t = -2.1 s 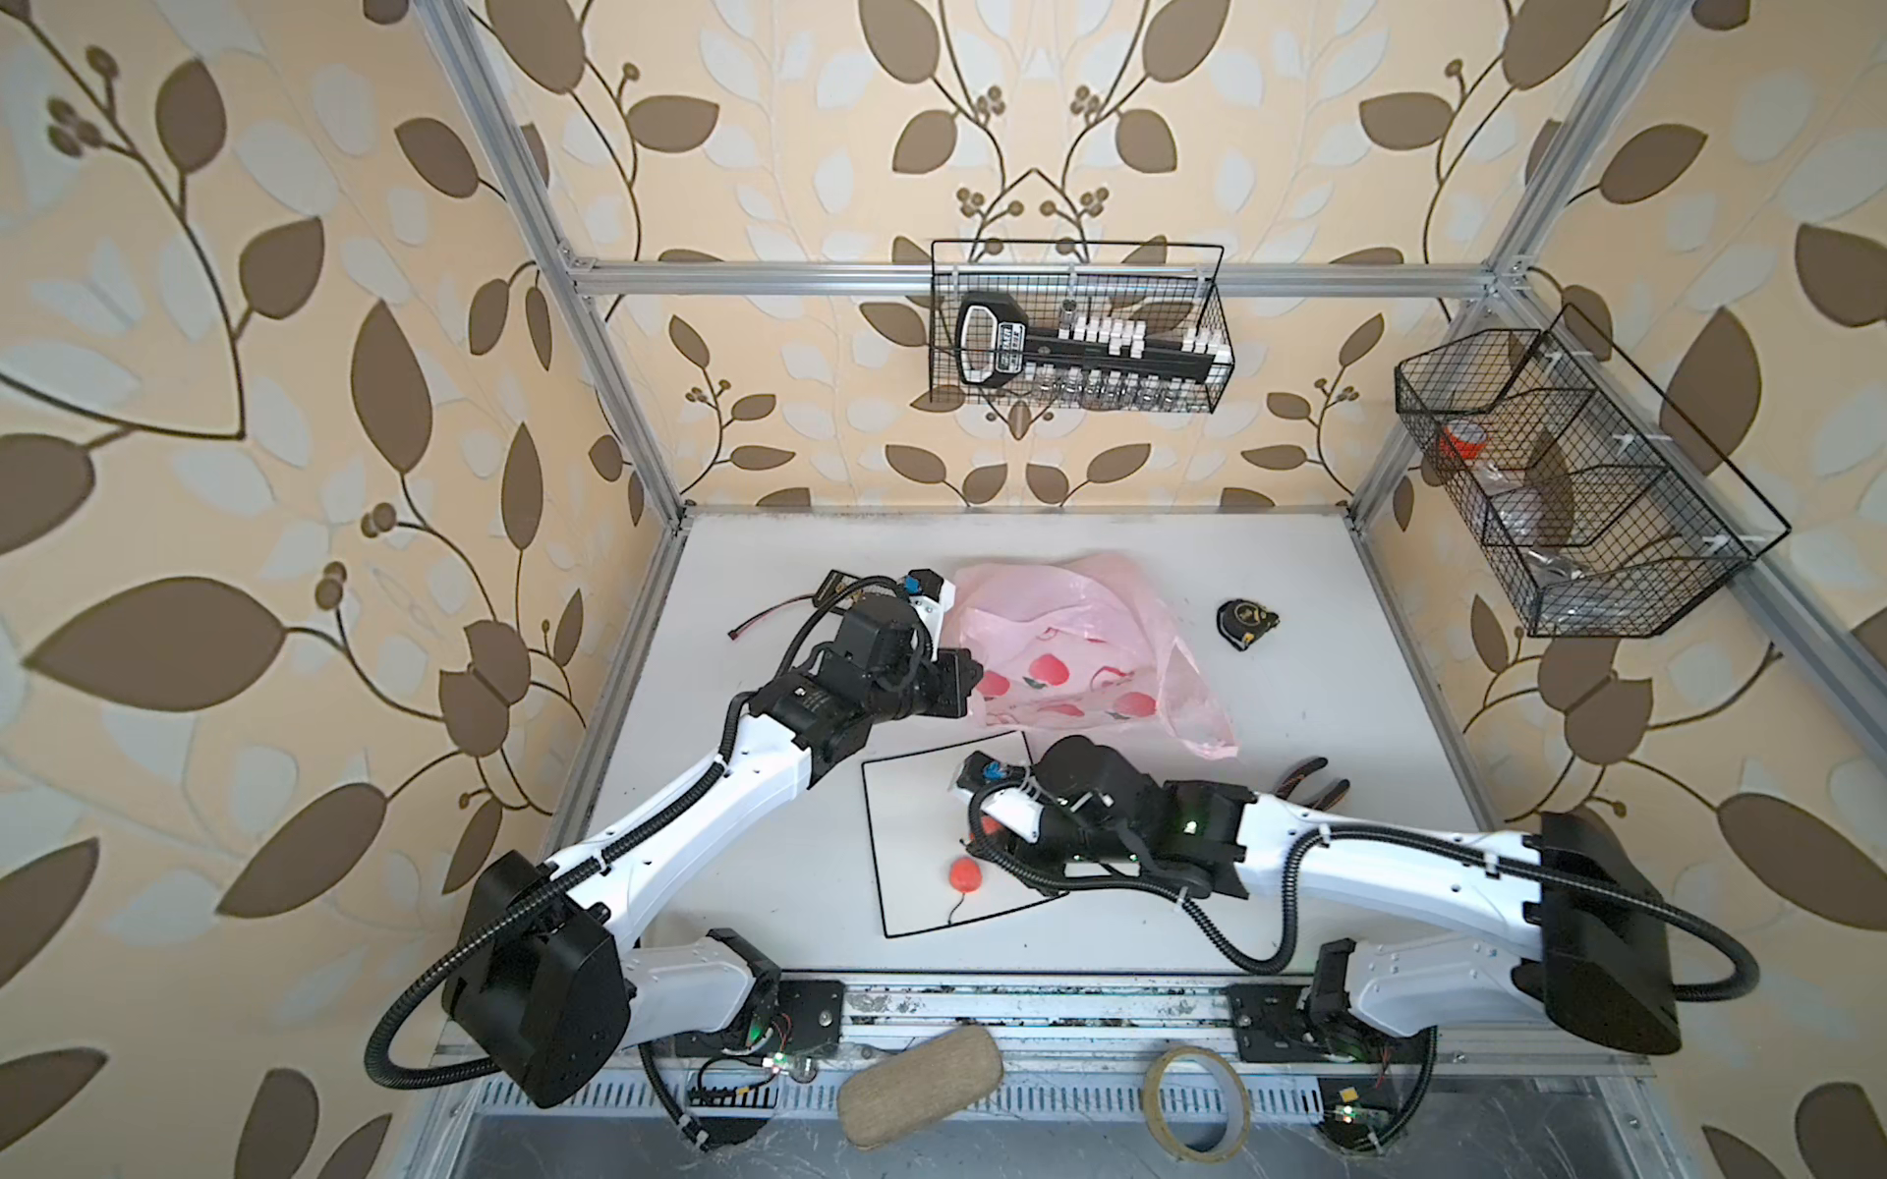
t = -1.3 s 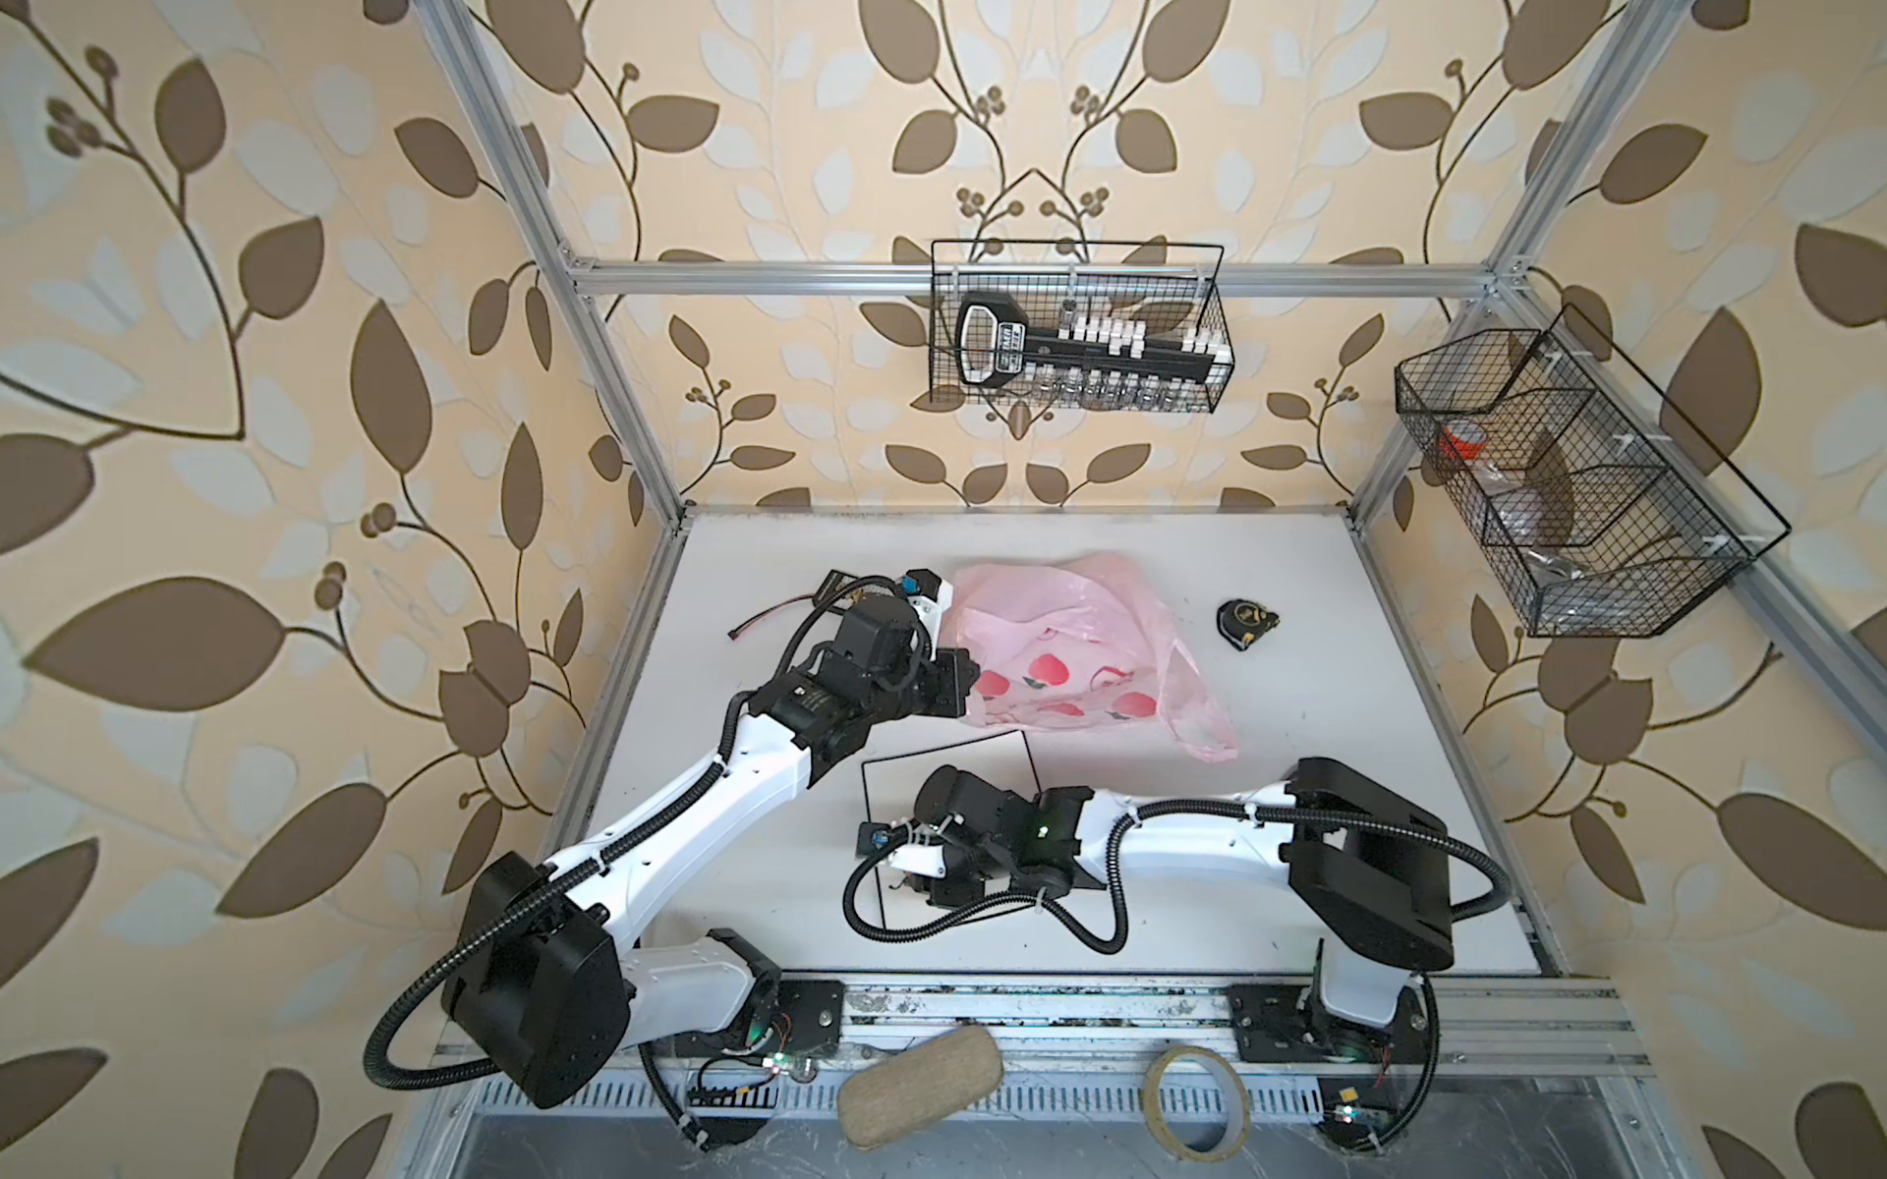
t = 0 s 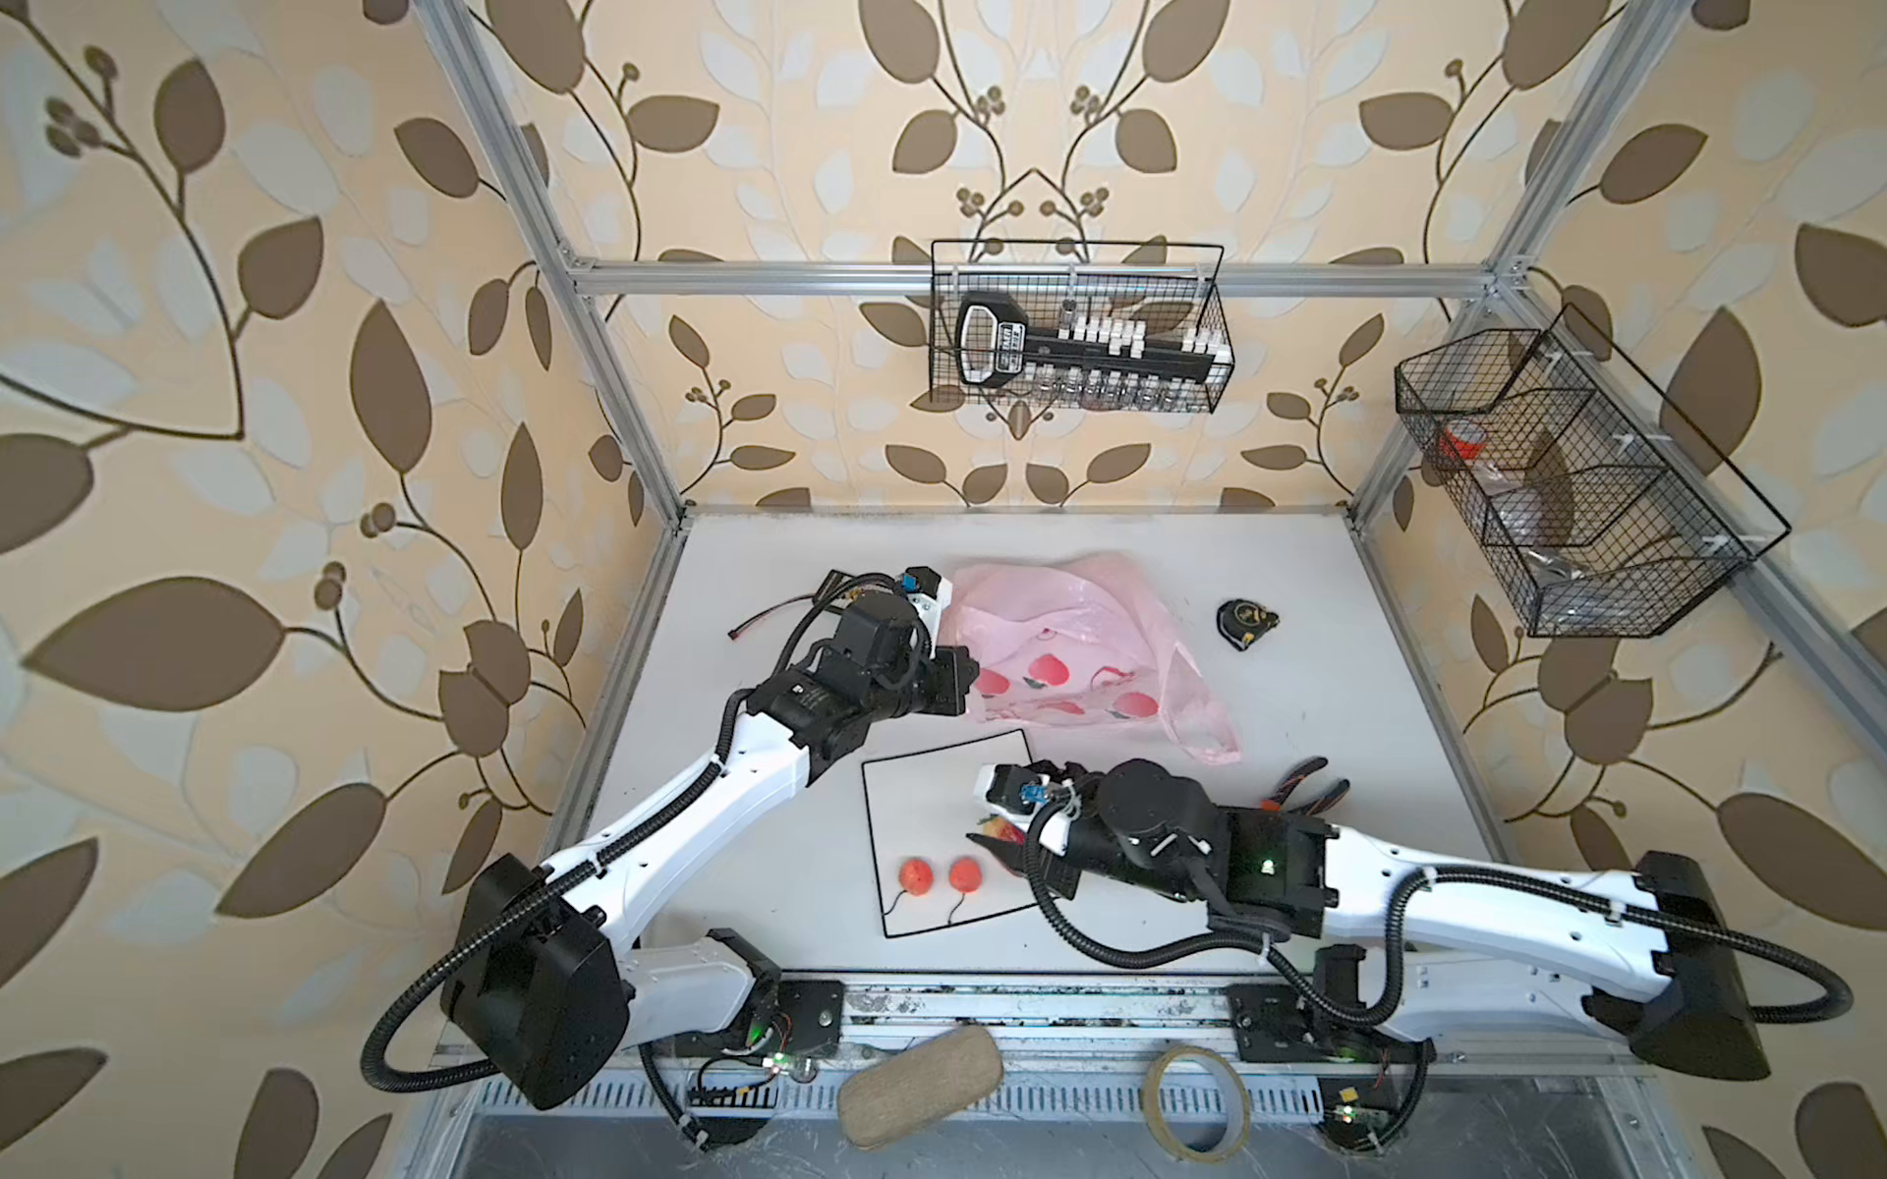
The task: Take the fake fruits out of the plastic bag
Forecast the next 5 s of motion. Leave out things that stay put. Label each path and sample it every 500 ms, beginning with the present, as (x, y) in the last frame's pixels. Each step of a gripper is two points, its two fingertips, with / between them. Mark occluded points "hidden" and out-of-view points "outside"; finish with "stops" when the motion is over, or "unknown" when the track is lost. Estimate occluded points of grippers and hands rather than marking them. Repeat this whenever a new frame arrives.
right gripper: (976, 843)/(1002, 814) (1020, 675)/(1053, 663) (1009, 669)/(1033, 647) (979, 657)/(1005, 637) (972, 646)/(999, 627) (966, 630)/(992, 612) (970, 622)/(997, 603) (987, 624)/(1013, 602) (997, 635)/(1020, 611) stops

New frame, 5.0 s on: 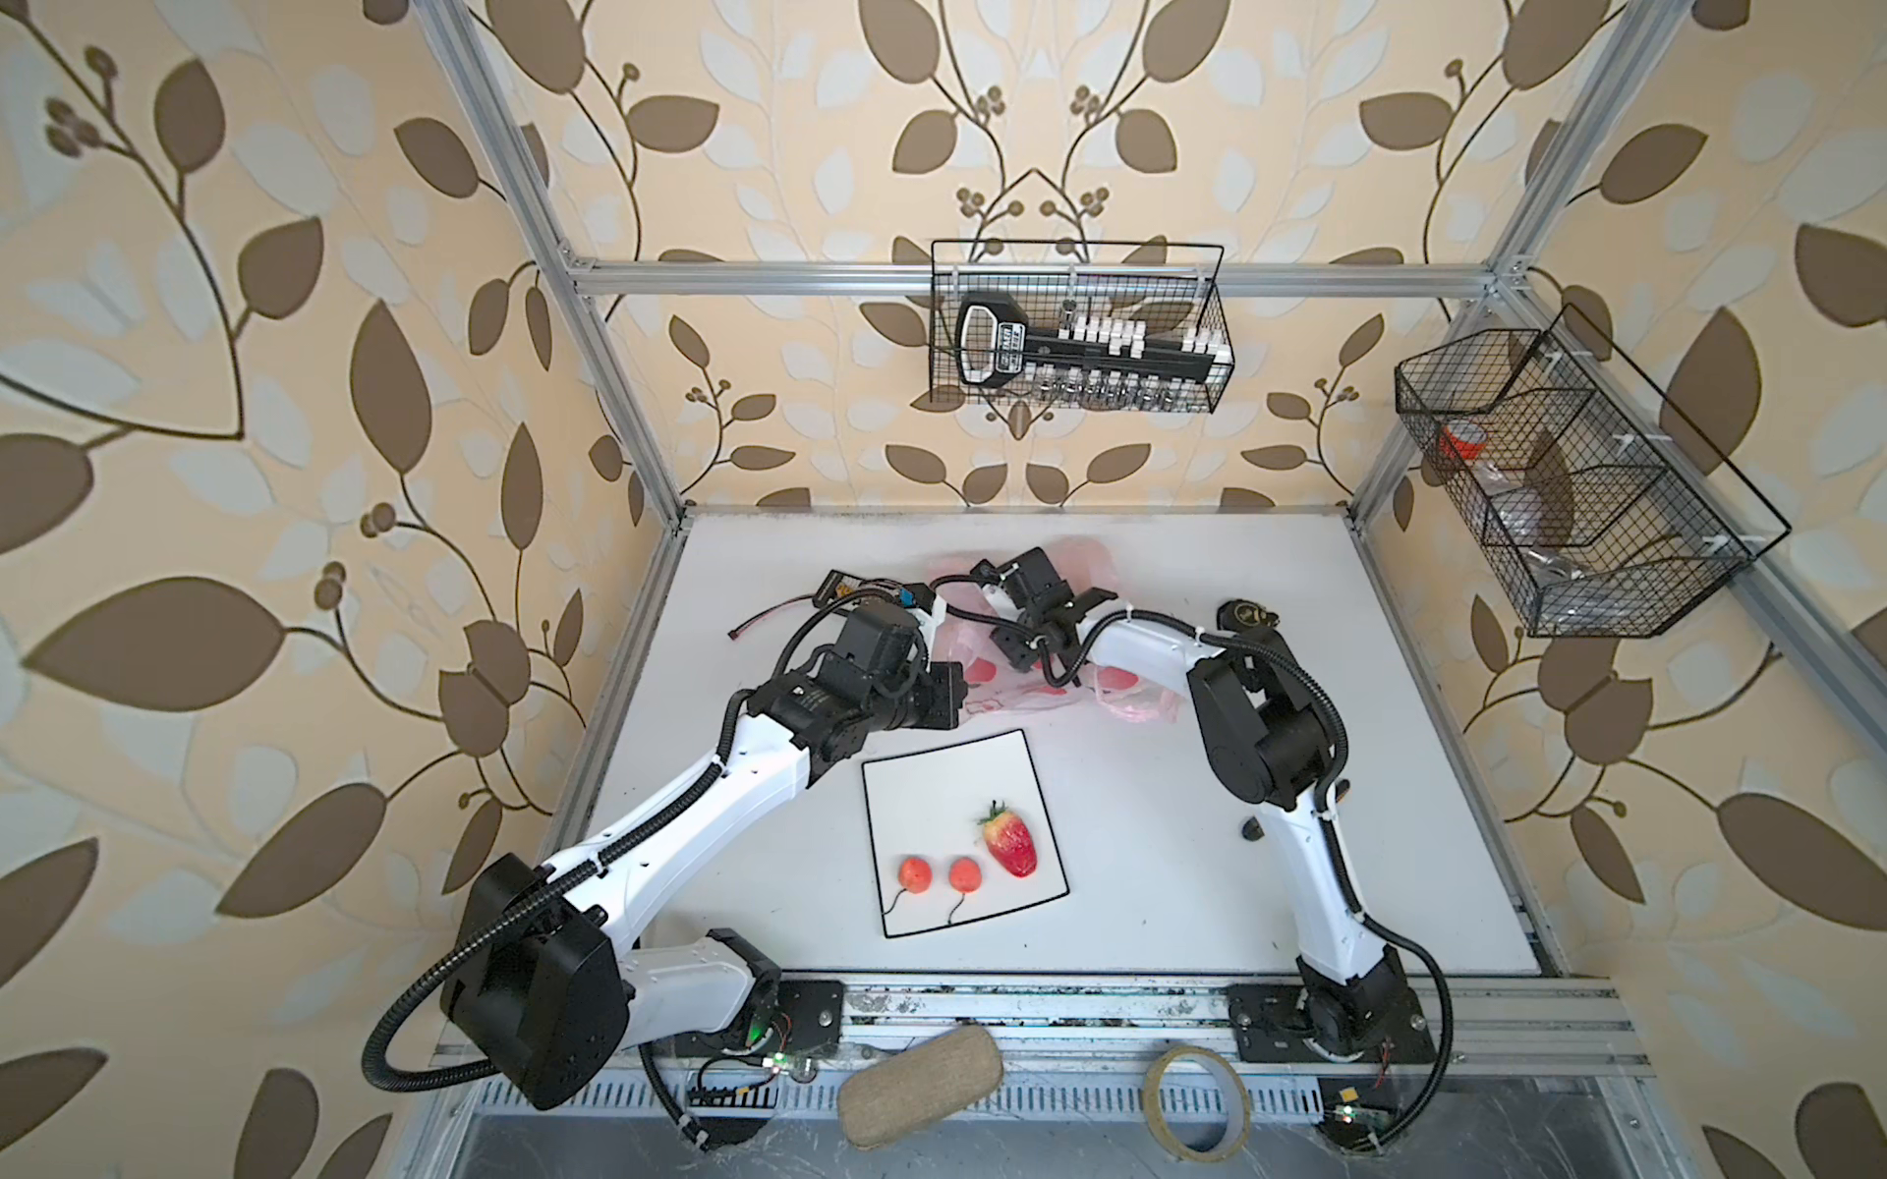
red-orange fake fruit with stem: hidden hidden (1030, 663) (1020, 706) (957, 816) (936, 814) stops
right gripper: (994, 643)/(1017, 622) (1005, 654)/(1029, 634) (1029, 678)/(1044, 651) (1012, 724)/(1033, 694) (953, 837)/(970, 804) (930, 835)/(945, 799) (929, 829)/(946, 789) (958, 824)/(980, 784) (982, 735)/(1019, 723) (985, 665)/(1015, 653) (1014, 687)/(1022, 646)

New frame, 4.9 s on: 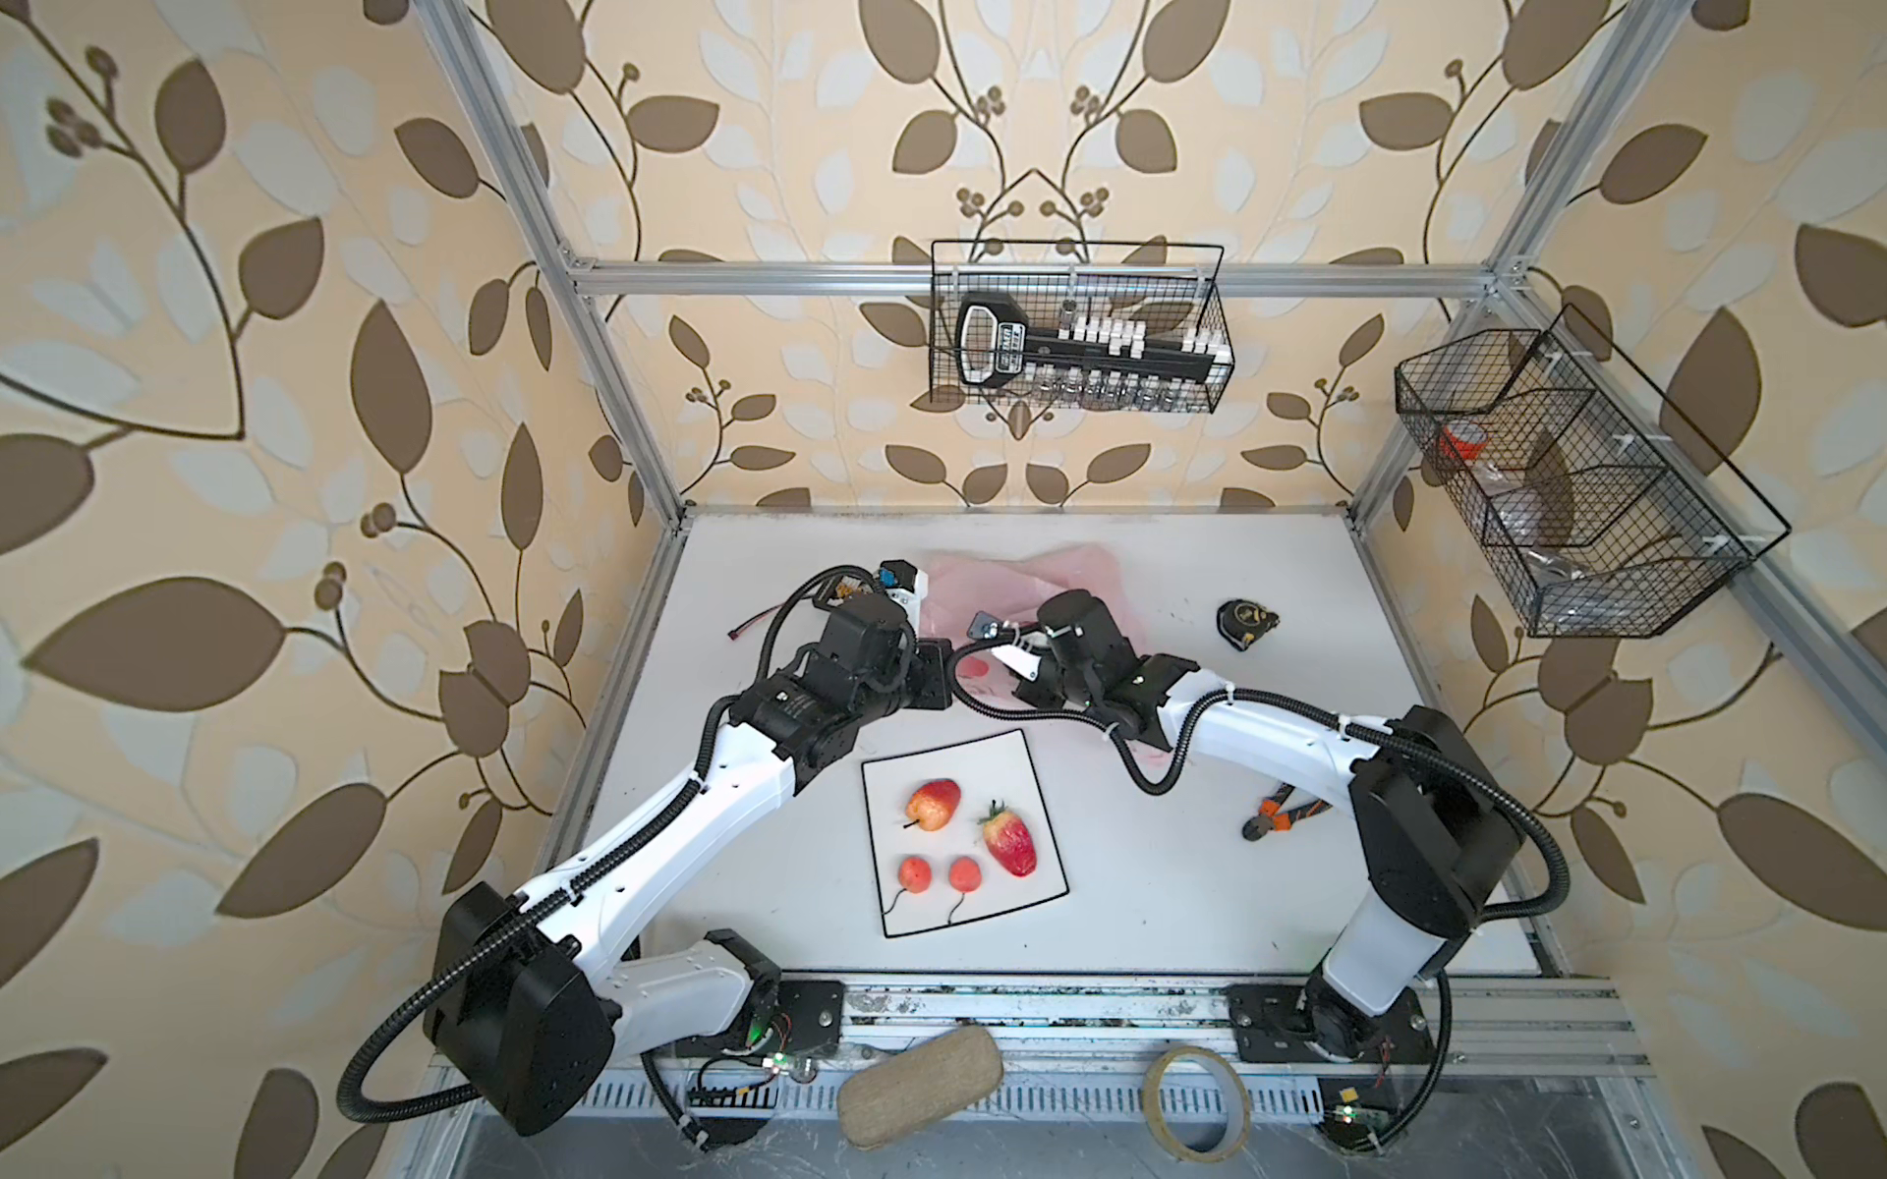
pink plastic bag: (1035, 637) (1036, 636) (1043, 634) (1065, 631) (1070, 616) (1073, 616) (1070, 613) (1073, 613) (1078, 613) (1084, 618) (1088, 627)
left gripper: (952, 654)/(952, 663) (960, 651)/(960, 660) (984, 649)/(984, 658) (994, 654)/(994, 663) (1008, 669)/(1008, 678) (1018, 681)/(1018, 690) (1023, 687)/(1023, 696) (1008, 680)/(1008, 688) (988, 670)/(988, 679) (985, 661)/(985, 670) (977, 647)/(977, 656)
right gripper: (1011, 687)/(1020, 646) (1030, 684)/(1032, 643) (1035, 671)/(1036, 631) (1046, 651)/(1056, 616) (1044, 619)/(1073, 598) (1056, 625)/(1082, 595) (1061, 622)/(1088, 595) (1064, 622)/(1079, 597) (1070, 622)/(1066, 593) (1065, 635)/(1054, 605) (1072, 642)/(1063, 610)

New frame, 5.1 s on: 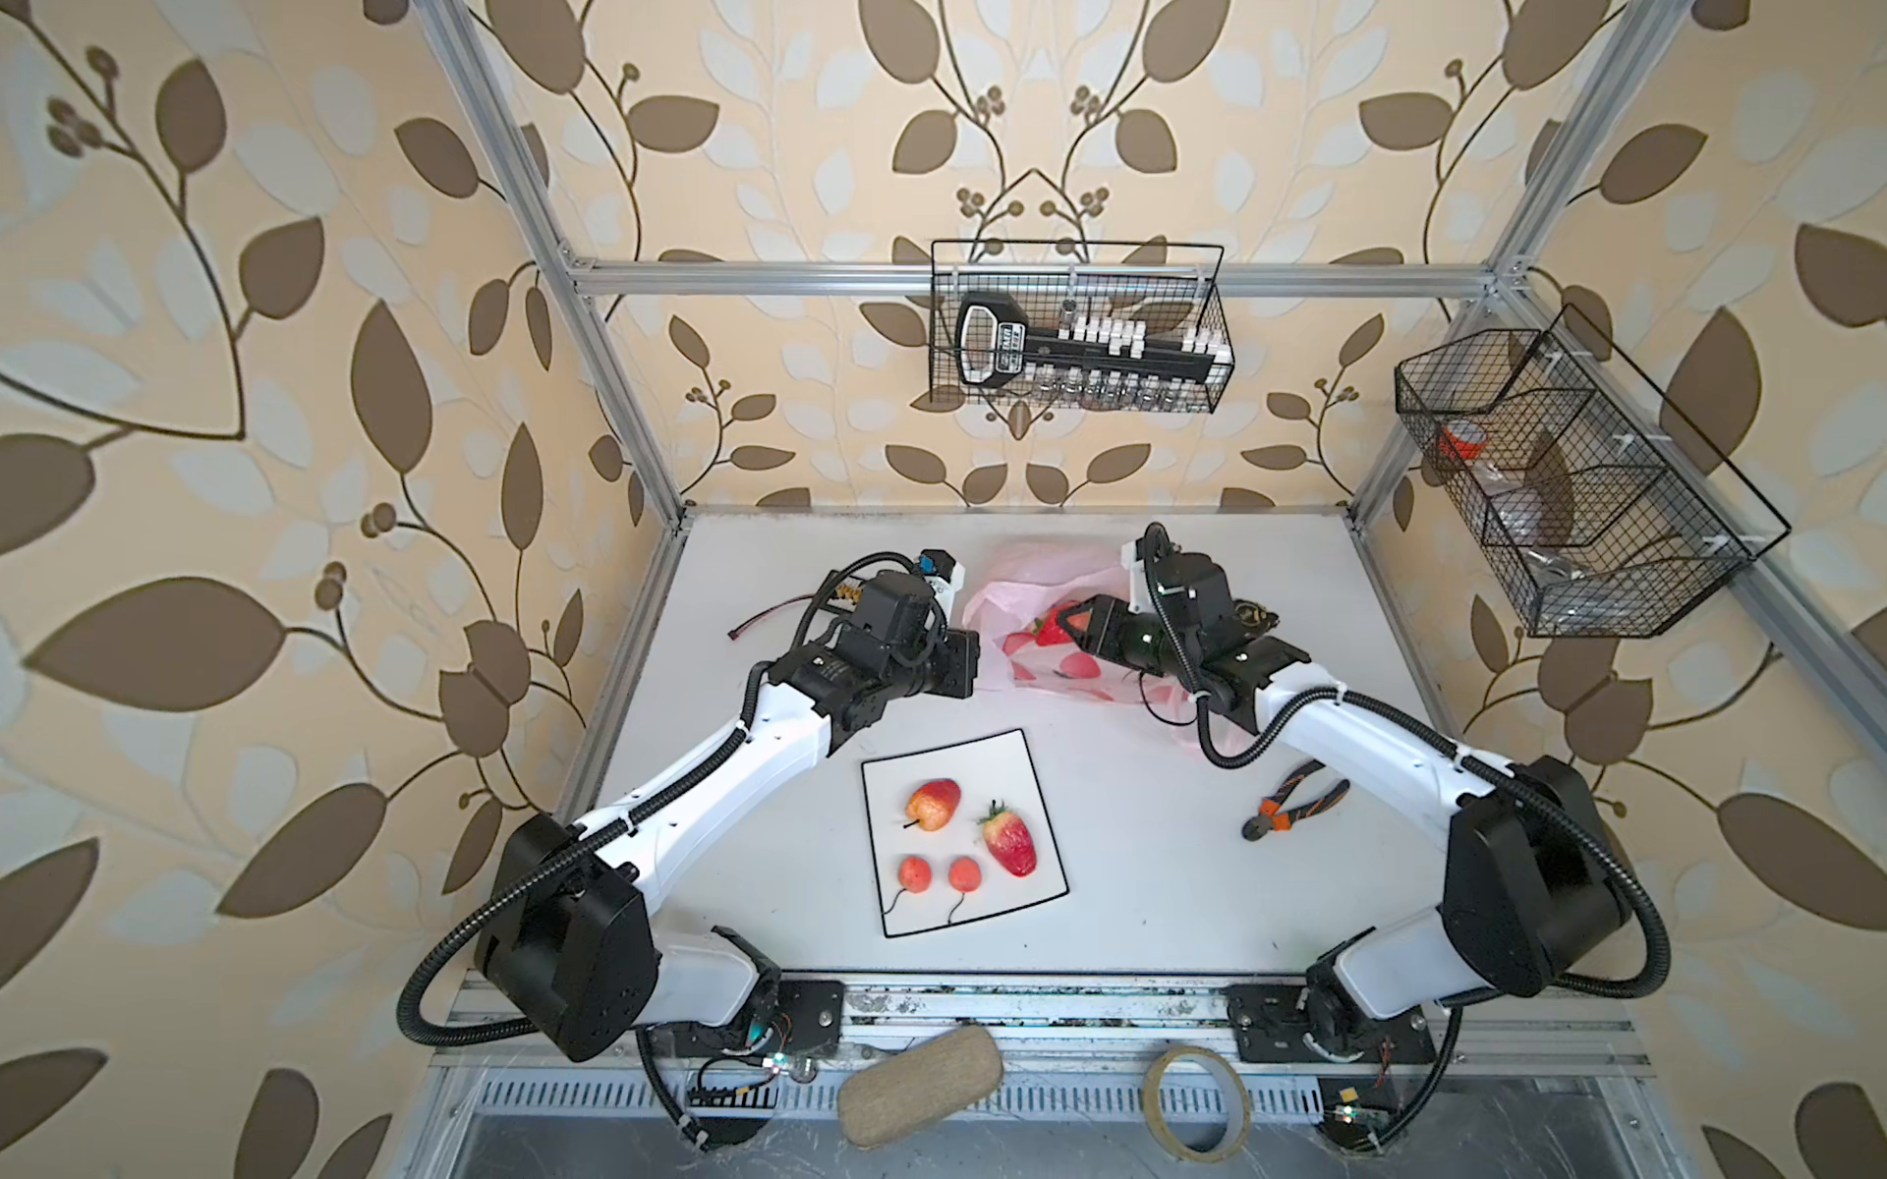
bright red fake strawberry: (1061, 625) (1044, 685) (961, 796) (967, 822) stops
right gripper: (1073, 643)/(1064, 610) (1055, 702)/(1048, 673) (958, 802)/(982, 781) (955, 825)/(985, 808) (963, 825)/(995, 808) (991, 807)/(1020, 777) (1024, 773)/(1047, 735) (1050, 740)/(1066, 702) (1053, 725)/(1061, 687) (1064, 699)/(1070, 660) (1079, 675)/(1085, 637)

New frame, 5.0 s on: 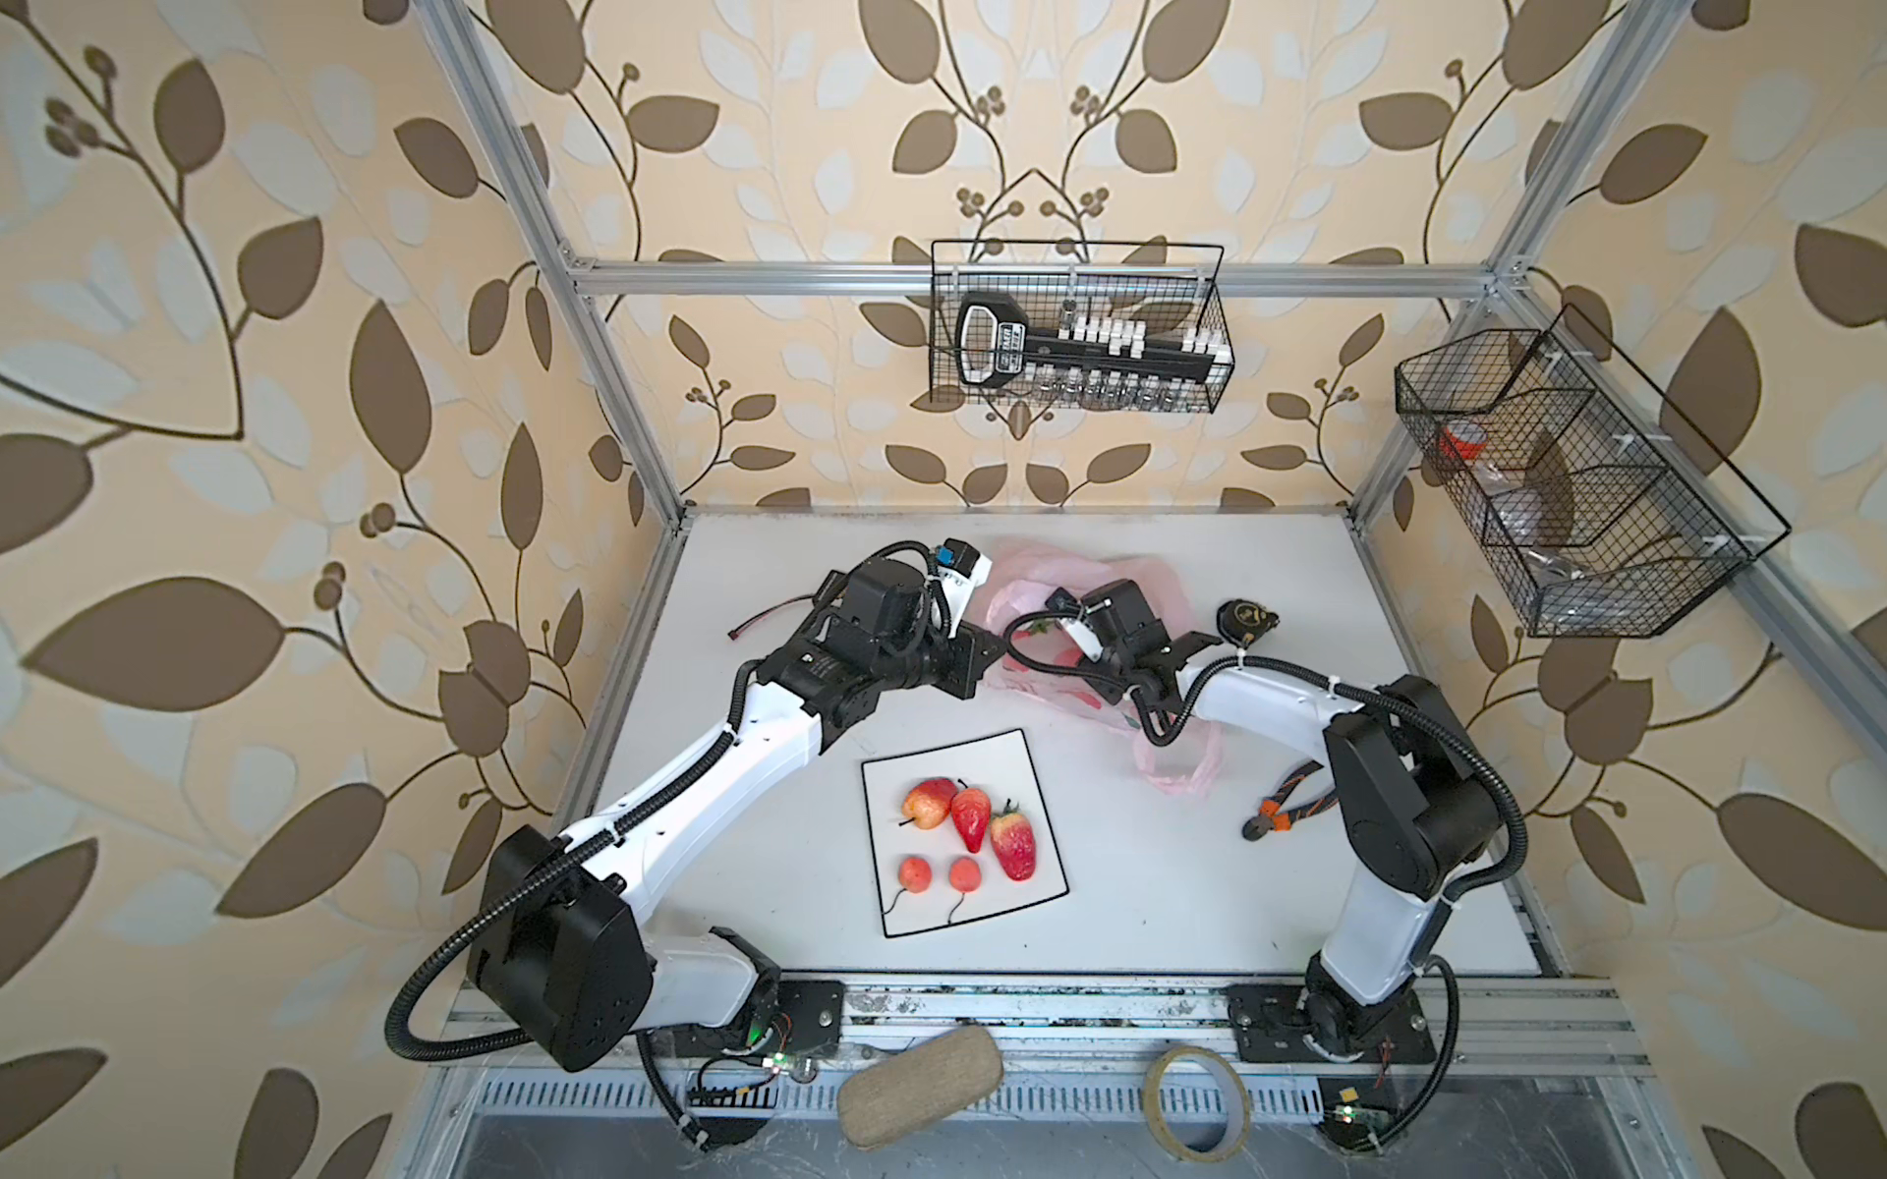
pink plastic bag: (1094, 648) (1095, 646) (1097, 643) (1089, 632) (1080, 615) (1070, 613) (1071, 614) (1075, 622) (1081, 626) stops
left gripper: (1005, 640)/(1005, 648) (1007, 637)/(1007, 646) (1008, 634)/(1008, 643) (1018, 663)/(1018, 671) (1021, 684)/(1021, 693) (1023, 687)/(1023, 696) (1011, 686)/(1011, 695) (1008, 684)/(1008, 693) (1007, 684)/(1007, 693) (1006, 675)/(1006, 684) (1007, 648)/(1007, 657)
right gripper: (1079, 675)/(1085, 637) (1078, 663)/(1085, 625) (1076, 651)/(1085, 613) (1057, 636)/(1074, 604) (1041, 624)/(1071, 601) (1043, 632)/(1073, 615) (1040, 641)/(1068, 624) (1040, 656)/(1051, 623) (1045, 658)/(1054, 624) (1046, 659)/(1056, 625) (1045, 674)/(1056, 636)

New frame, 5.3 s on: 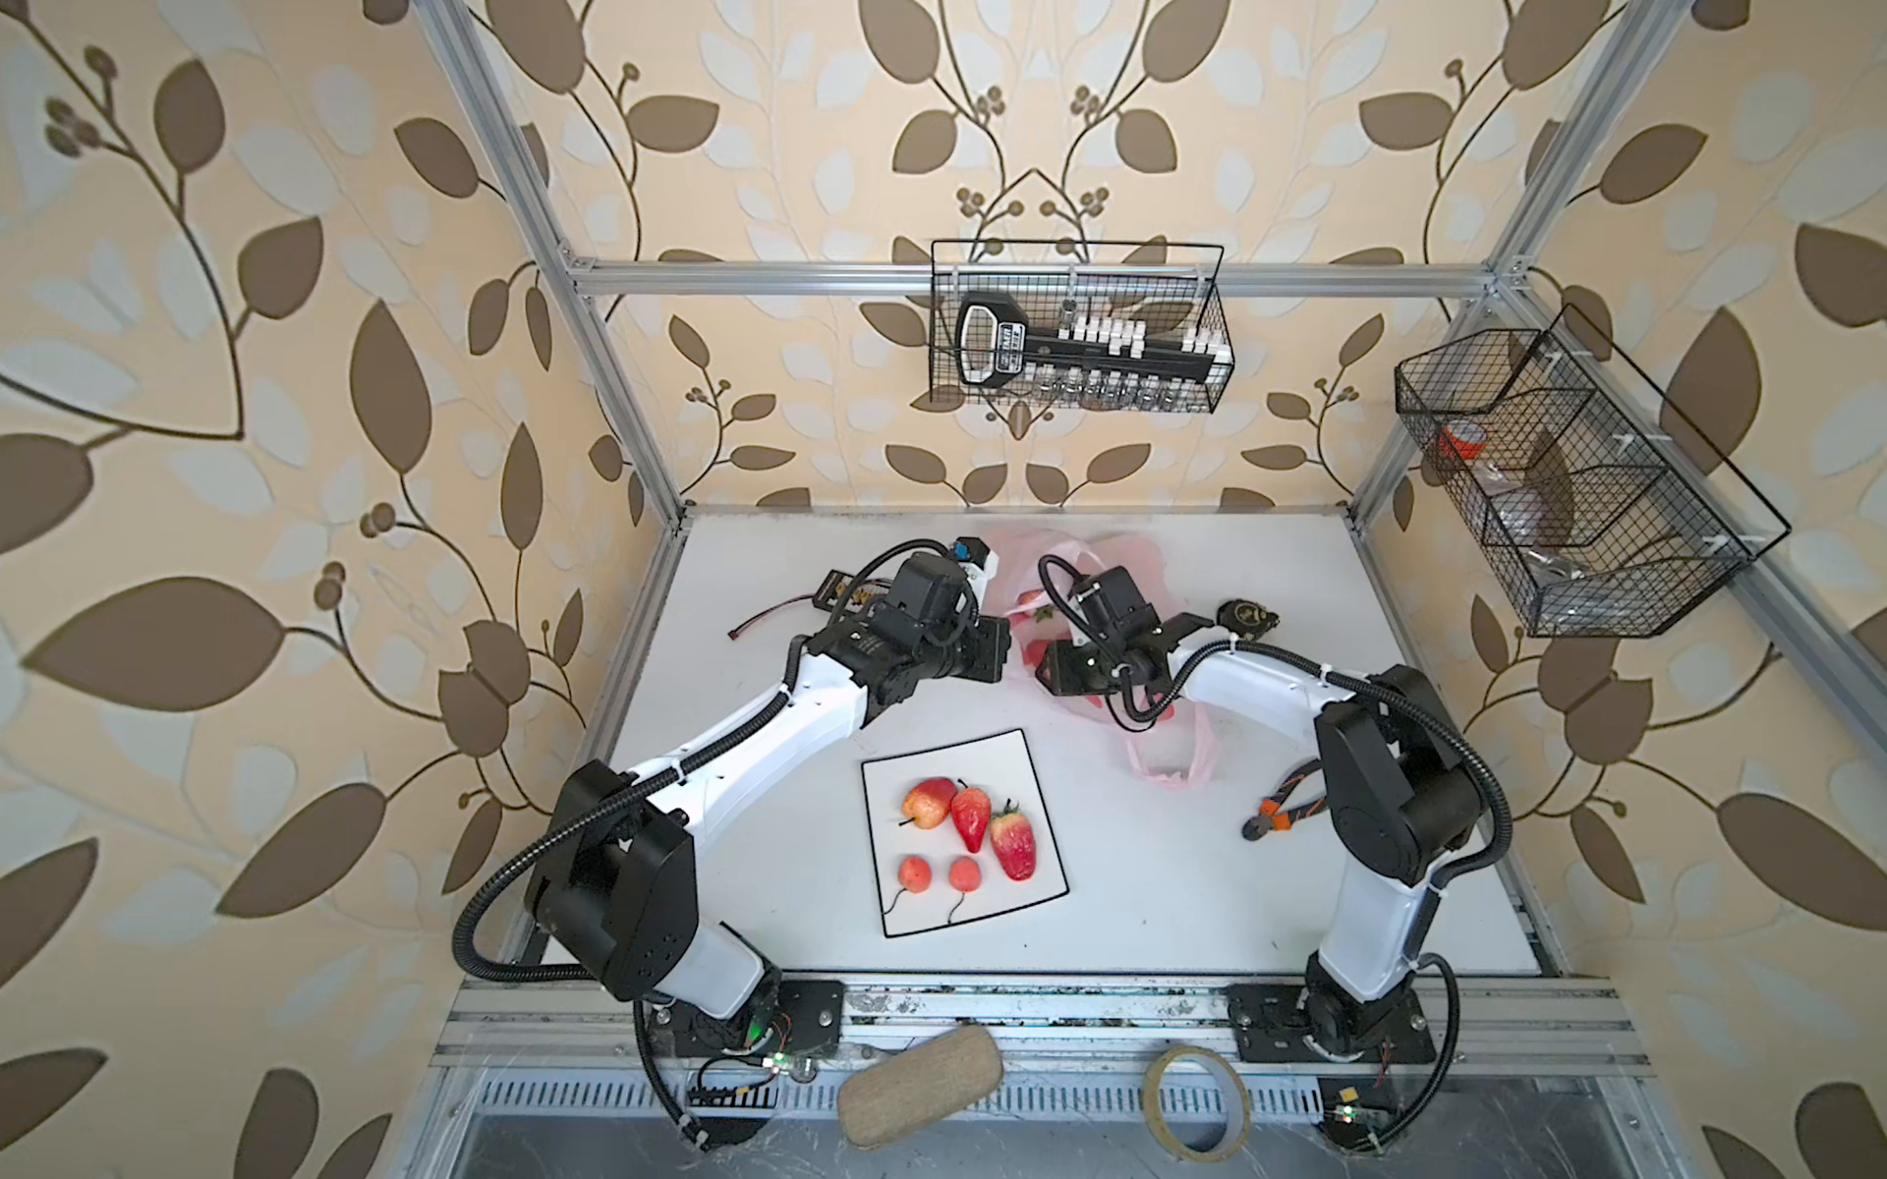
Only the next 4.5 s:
large fake strawberry with green leaves: (1050, 660) (1050, 681) (1024, 723) (1006, 757) stops
right gripper: (1044, 684)/(1056, 643) (1044, 704)/(1070, 672) (1018, 747)/(1043, 713) (1000, 777)/(1025, 743) (1002, 771)/(1032, 745) (1015, 742)/(1046, 716) (1034, 700)/(1062, 672) (1040, 650)/(1069, 626) (1031, 618)/(1062, 599) (1026, 616)/(1056, 595)

